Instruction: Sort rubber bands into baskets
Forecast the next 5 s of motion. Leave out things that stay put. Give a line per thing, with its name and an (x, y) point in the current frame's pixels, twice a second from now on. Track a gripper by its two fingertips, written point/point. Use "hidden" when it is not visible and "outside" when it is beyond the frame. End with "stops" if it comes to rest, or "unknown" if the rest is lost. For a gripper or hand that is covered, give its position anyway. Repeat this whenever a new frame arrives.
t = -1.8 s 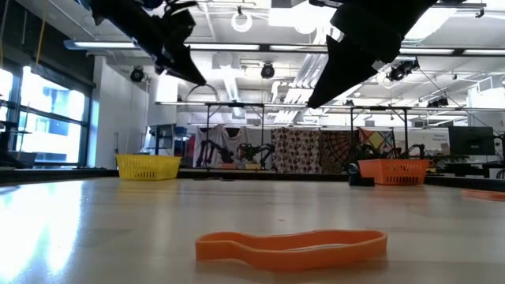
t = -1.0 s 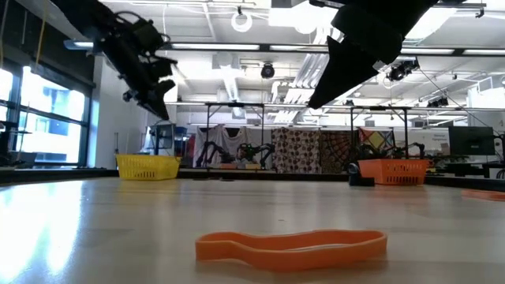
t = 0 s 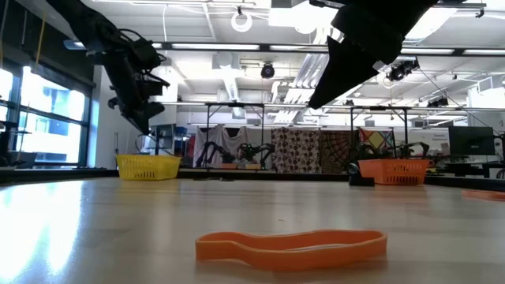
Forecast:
thin black cable: (148, 145) (152, 144) (150, 151) (148, 158) (145, 165) (142, 167) stops
small black block: (361, 181) (361, 181) (361, 181) (361, 181) (361, 181) (361, 181) (361, 181) (361, 181) (361, 181) (359, 181) (355, 170)
robot's left gripper: (147, 133)/(147, 133) (151, 131)/(151, 131) (152, 118)/(152, 118) (153, 138)/(153, 138) (163, 155)/(163, 155) (169, 149)/(172, 150) (186, 112)/(186, 111) (191, 90)/(191, 90) stops
robot's right gripper: (313, 105)/(318, 101) (314, 105)/(319, 102) (315, 106)/(319, 102) (316, 106)/(320, 103) (317, 108)/(320, 104) (314, 119)/(318, 115) (292, 135)/(293, 135) (347, 156)/(346, 154) (342, 163)/(340, 160) (362, 189)/(359, 185) (348, 174)/(348, 174)

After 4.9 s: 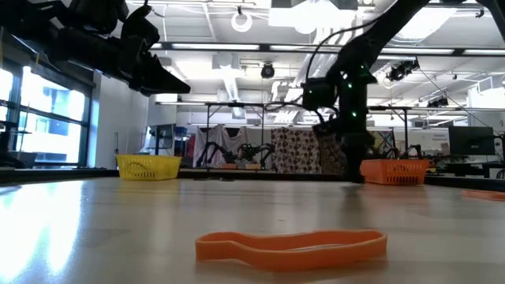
small black block: (354, 177) (358, 142) (371, 128) (386, 149) (393, 163) hidden hidden hidden hidden hidden hidden
orange rubber band: (486, 195) (486, 195) (486, 195) (486, 195) (486, 195) (486, 195) (486, 195) (486, 195) (486, 195) (492, 189) (498, 182)
robot's right gripper: (353, 180)/(353, 180) (339, 136)/(339, 136) (368, 124)/(368, 124) (387, 155)/(387, 155) (388, 161)/(395, 160) (379, 130)/(380, 130) (405, 127)/(406, 127) (468, 155)/(470, 156) (488, 193)/(492, 189) outside outside

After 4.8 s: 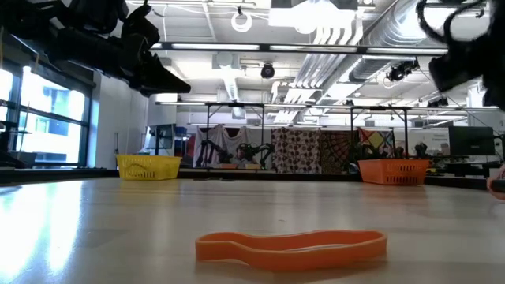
robot's left gripper: (191, 89)/(191, 89) (191, 89)/(191, 89) (191, 89)/(191, 89) (191, 89)/(191, 89) (191, 89)/(191, 89) (189, 82)/(189, 81) (153, 86)/(152, 86) (42, 95)/(36, 93) outside outside (4, 166)/(2, 166)
robot's right gripper: outside outside outside outside outside outside (491, 93)/(490, 94) (372, 94)/(372, 94) (371, 95)/(371, 95) (370, 95)/(370, 95) (362, 90)/(362, 90)

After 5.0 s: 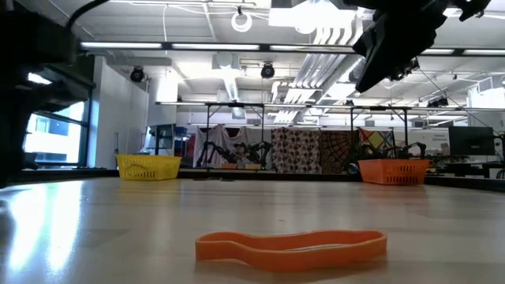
small black block: hidden hidden hidden (279, 43) (292, 44) (299, 48) (298, 56) (307, 75) (345, 111) (381, 144) (392, 160)
robot's left gripper: (4, 166)/(2, 166) (159, 101)/(159, 101) (246, 35)/(246, 35) (279, 34)/(279, 34) (301, 36)/(301, 36) (299, 38)/(301, 31) (296, 49)/(300, 38) (243, 40)/(244, 28) (222, 55)/(222, 43) stops
robot's right gripper: (362, 90)/(362, 90) (327, 91)/(327, 91) (303, 73)/(304, 82) (294, 50)/(296, 62) (294, 49)/(295, 56) (295, 54)/(295, 54) (294, 65)/(294, 65) (302, 83)/(302, 83) (361, 123)/(361, 123) (387, 147)/(387, 147) (395, 166)/(395, 166)

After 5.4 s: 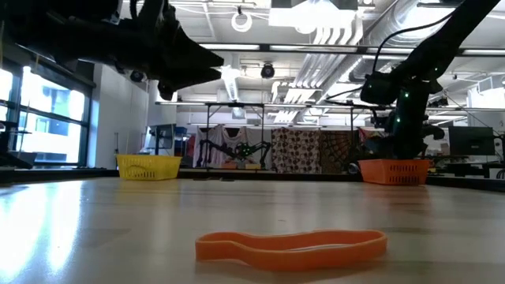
thin black cable: (214, 179) (214, 179) (214, 179) (214, 179) (214, 179) (214, 179) (214, 179) (214, 179) (217, 164) (210, 137) (182, 123)
robot's left gripper: (222, 74)/(224, 63) (229, 102)/(231, 100) (217, 116)/(217, 116) (216, 137)/(216, 137) (214, 158)/(214, 158) (214, 159)/(218, 160) (210, 172)/(214, 173) (208, 178)/(213, 179) (217, 162)/(217, 162) (219, 114)/(219, 114) (183, 97)/(183, 97)
robot's right gripper: (394, 170)/(400, 168) (379, 149)/(387, 147) (346, 123)/(347, 123) (325, 95)/(325, 95) (326, 84)/(326, 84) (326, 83)/(326, 83) (324, 96)/(324, 96) stops

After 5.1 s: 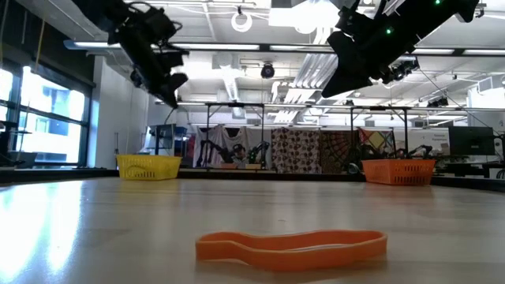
thin black cable: (176, 120) (155, 145) (148, 151) (146, 166) stops
orange rubber band: (291, 249) (291, 249) (291, 249) (291, 249) (291, 249) (291, 249) (291, 249) (291, 249) (327, 237) (364, 224) hidden
robot's left gripper: (177, 105)/(177, 105) (155, 133)/(155, 133) (150, 138)/(150, 138) (162, 137)/(165, 138) (194, 127)/(197, 126) (204, 94)/(203, 91) (197, 69)/(192, 63) (194, 56)/(189, 49) (194, 57)/(188, 50) (189, 48)/(183, 39) (185, 44)/(179, 35)
robot's right gripper: (324, 95)/(324, 95) (322, 94)/(322, 94) (322, 94)/(322, 94) (315, 93)/(316, 94) (316, 66)/(317, 76) (303, 36)/(299, 55) (342, 59)/(322, 87) (371, 193)/(338, 194) (364, 251)/(348, 245) (438, 163)/(437, 163) outside

